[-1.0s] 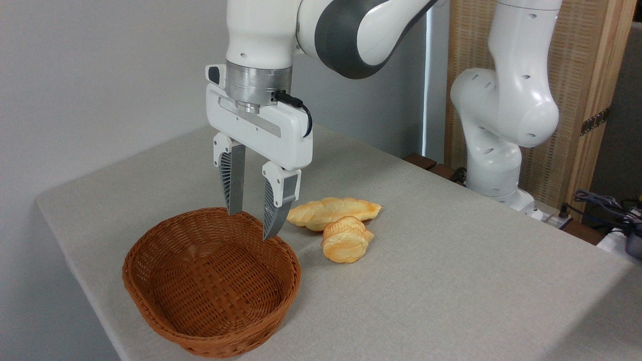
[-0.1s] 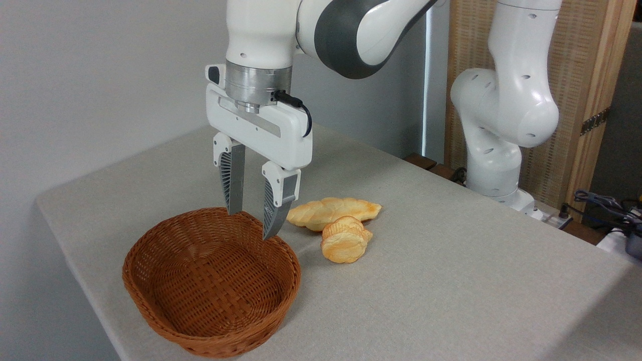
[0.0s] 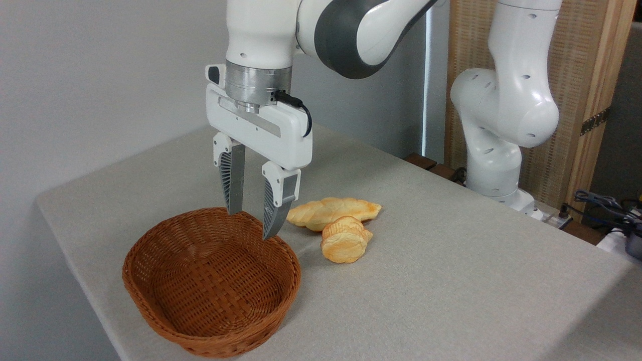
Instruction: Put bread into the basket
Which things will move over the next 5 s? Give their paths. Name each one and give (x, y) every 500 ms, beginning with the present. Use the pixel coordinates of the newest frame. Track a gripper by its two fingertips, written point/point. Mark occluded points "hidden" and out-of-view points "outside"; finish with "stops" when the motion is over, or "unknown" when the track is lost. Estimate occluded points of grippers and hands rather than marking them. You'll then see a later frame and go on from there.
round bread roll: (345, 240) (345, 240) (345, 240) (345, 240) (344, 241) (343, 241) (341, 240) (340, 239) (325, 224) (277, 213) (238, 237)
robot gripper: (233, 215)/(266, 240) (239, 213)/(272, 238) (270, 209)/(303, 233) (303, 214)/(326, 241) (336, 220)/(349, 249) (340, 227)/(348, 248) (339, 229)/(344, 246) (337, 227)/(343, 244) (324, 212)/(329, 226) (276, 200)/(283, 214) (236, 221)/(247, 237)

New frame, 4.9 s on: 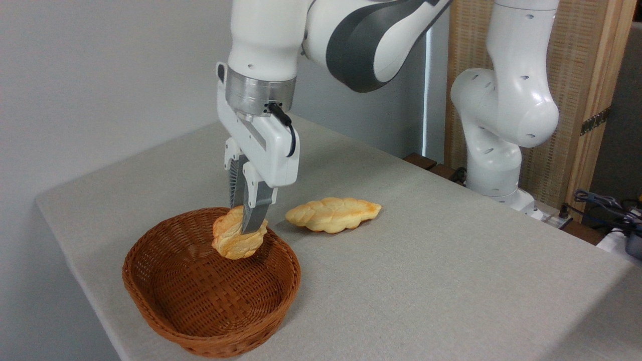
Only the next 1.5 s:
round bread roll: (240, 233) (231, 252) (223, 261) (216, 255)
robot gripper: (237, 220)/(246, 234) (234, 225)/(251, 248) (232, 222)/(255, 251) (232, 207)/(259, 238)

